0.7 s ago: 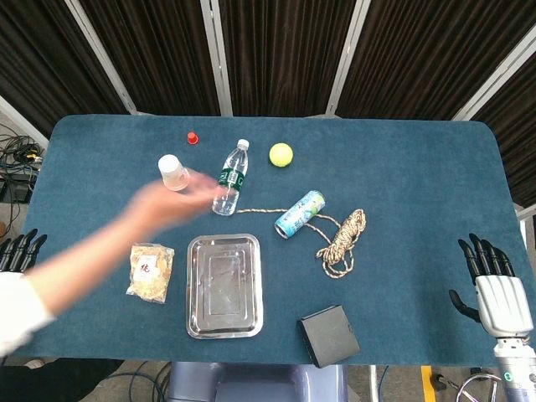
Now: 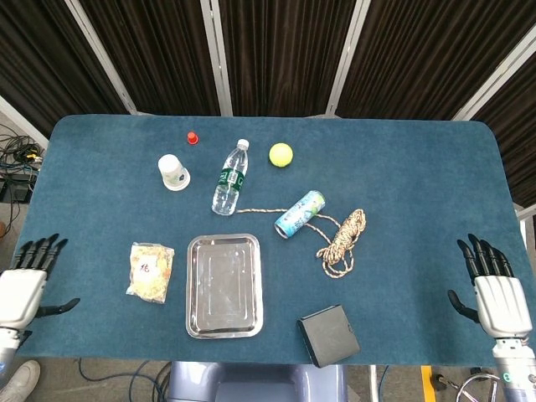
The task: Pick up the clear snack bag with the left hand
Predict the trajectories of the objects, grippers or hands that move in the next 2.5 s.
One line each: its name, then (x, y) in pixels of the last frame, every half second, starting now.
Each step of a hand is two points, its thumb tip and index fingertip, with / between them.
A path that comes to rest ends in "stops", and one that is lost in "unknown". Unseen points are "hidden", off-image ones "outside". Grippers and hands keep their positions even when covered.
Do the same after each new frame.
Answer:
clear snack bag: (151, 272) (151, 272) (149, 271) (137, 266) (174, 267) (215, 286)
left robot hand: (79, 300)/(66, 240) (119, 297)/(121, 242) (142, 290)/(145, 251) (131, 284)/(128, 248) (166, 288)/(166, 249) (191, 292)/(200, 235)

